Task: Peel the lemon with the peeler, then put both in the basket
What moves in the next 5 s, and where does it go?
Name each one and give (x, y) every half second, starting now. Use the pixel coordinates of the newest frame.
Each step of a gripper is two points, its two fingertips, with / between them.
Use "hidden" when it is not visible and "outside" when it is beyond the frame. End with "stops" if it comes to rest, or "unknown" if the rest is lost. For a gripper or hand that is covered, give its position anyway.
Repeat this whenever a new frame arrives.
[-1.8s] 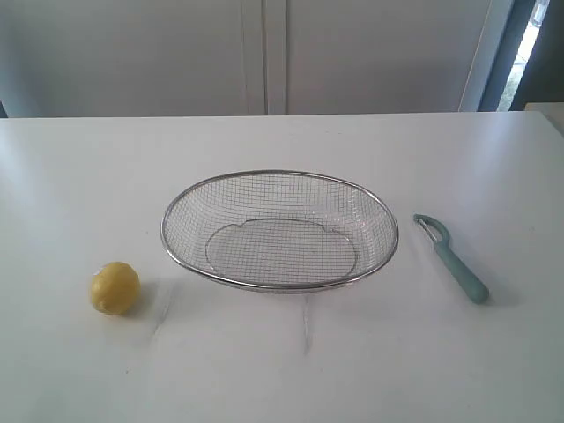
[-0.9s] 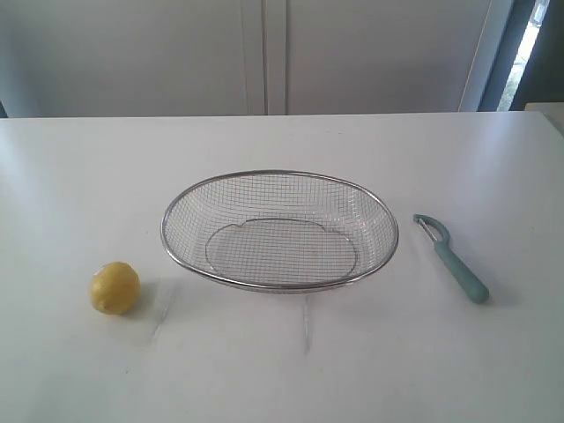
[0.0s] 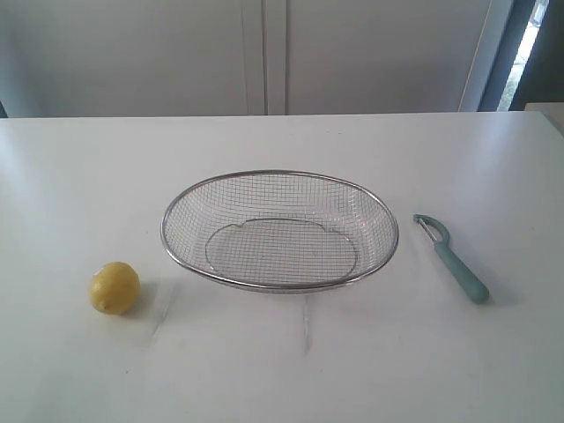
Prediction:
robot's right gripper: outside outside outside outside outside outside outside outside (540, 186)/(540, 186) (513, 226)/(513, 226) (484, 242)/(484, 242)

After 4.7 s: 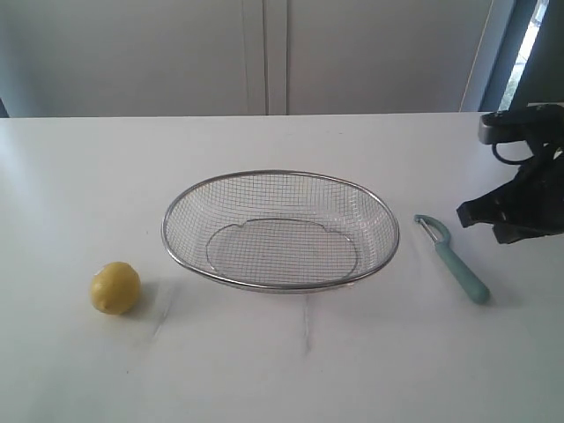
robot's right gripper: (499, 238)/(499, 238) (484, 242)/(484, 242) (476, 233)/(476, 233) (451, 244)/(484, 231) (446, 261)/(479, 248) (440, 258)/(473, 249) (438, 265)/(471, 255) (437, 278)/(469, 269) (439, 281)/(464, 273) (443, 285)/(460, 280) (444, 272)/(462, 267)

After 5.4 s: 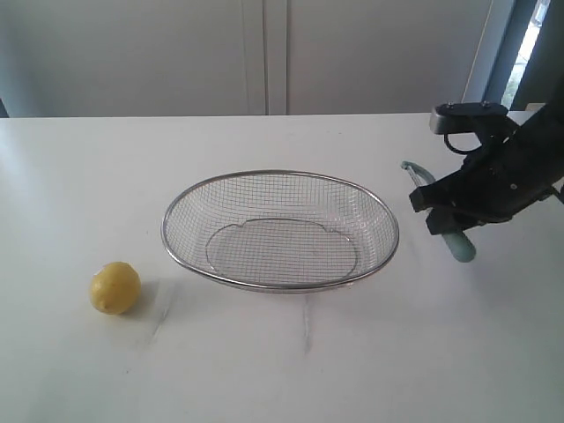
teal peeler: (440, 212) (412, 195) (384, 178) (372, 170) stops
robot's right gripper: (429, 231)/(449, 229) (395, 202)/(413, 201) (375, 191)/(390, 188) (365, 191)/(378, 187) stops

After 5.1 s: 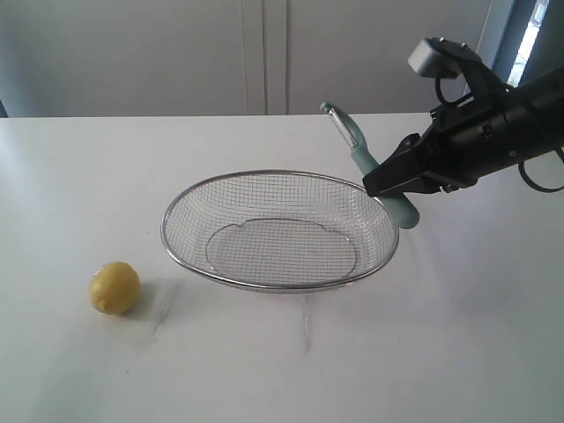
robot's left gripper: outside outside outside outside (52, 251)/(56, 251) (49, 260)/(122, 248) (61, 266)/(134, 255) (67, 265)/(138, 247) (70, 287)/(140, 269) (71, 279)/(140, 271) (89, 291)/(157, 286)

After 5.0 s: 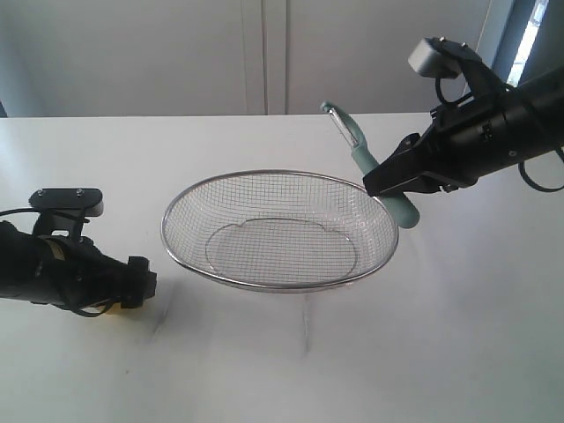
yellow lemon: (115, 288) (115, 288) (107, 242) (135, 217) (148, 200) (150, 187) (152, 175) (152, 172) (152, 172) (158, 174) (171, 180)
teal peeler: (373, 169) (373, 169) (373, 169) (373, 169) (372, 176) (370, 186) (369, 197) (361, 207) (345, 214) (326, 236) (308, 250)
robot's left gripper: (89, 291)/(157, 286) (98, 291)/(148, 287) (86, 242)/(136, 254) (104, 203)/(157, 213) (130, 198)/(182, 211) (136, 161)/(185, 193) (139, 154)/(186, 192) (139, 153)/(186, 191) (139, 153)/(186, 192) (139, 153)/(186, 192) (165, 162)/(210, 205)
robot's right gripper: (365, 188)/(379, 185) (365, 188)/(379, 185) (365, 188)/(379, 185) (365, 188)/(379, 185) (365, 188)/(379, 185) (361, 197)/(375, 196) (359, 210)/(374, 211) (351, 225)/(365, 228) (344, 224)/(357, 228) (312, 257)/(325, 260) (303, 260)/(316, 265)

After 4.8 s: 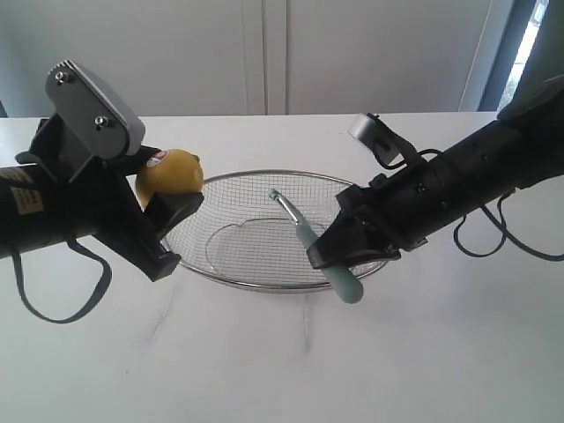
yellow lemon: (169, 180) (174, 181) (176, 182) (176, 182) (183, 186) (190, 191) (193, 198) stops
teal peeler: (316, 247) (295, 254) (279, 258) (264, 260) (245, 274) (238, 282) (238, 282) (237, 278) (242, 259) (260, 224) (292, 205)
robot's left gripper: (157, 159)/(203, 201) (165, 162)/(210, 206) (165, 162)/(210, 206) (165, 163)/(210, 205) (169, 165)/(215, 204) (180, 176)/(226, 212) (179, 183)/(225, 216) (180, 188)/(226, 221) stops
robot's right gripper: (308, 262)/(321, 266) (299, 256)/(311, 262) (273, 274)/(286, 279) (244, 281)/(259, 287) (237, 281)/(252, 287) (227, 297)/(242, 303) (227, 297)/(242, 304) (226, 293)/(241, 300) (225, 285)/(240, 292) (240, 248)/(254, 255) (269, 201)/(282, 209)

